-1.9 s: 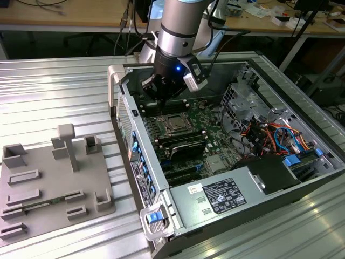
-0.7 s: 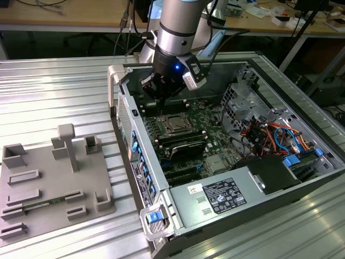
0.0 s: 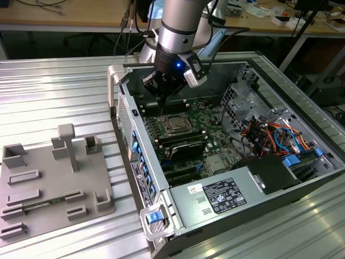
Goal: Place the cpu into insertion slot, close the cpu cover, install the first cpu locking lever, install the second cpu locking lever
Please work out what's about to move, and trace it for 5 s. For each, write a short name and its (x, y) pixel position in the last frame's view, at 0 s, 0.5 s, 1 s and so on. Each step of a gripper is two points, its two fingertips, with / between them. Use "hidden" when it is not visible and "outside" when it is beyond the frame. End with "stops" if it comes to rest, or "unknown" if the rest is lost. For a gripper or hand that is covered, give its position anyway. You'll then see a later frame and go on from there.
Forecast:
metal CPU locking lever: (162, 107) (167, 109) (170, 110) stops
gripper: (163, 103)/(163, 103) (166, 102)/(166, 102) (168, 101)/(168, 102) (168, 102)/(168, 102) (169, 102)/(169, 102) (169, 103)/(169, 103) (170, 103)/(170, 103) stops

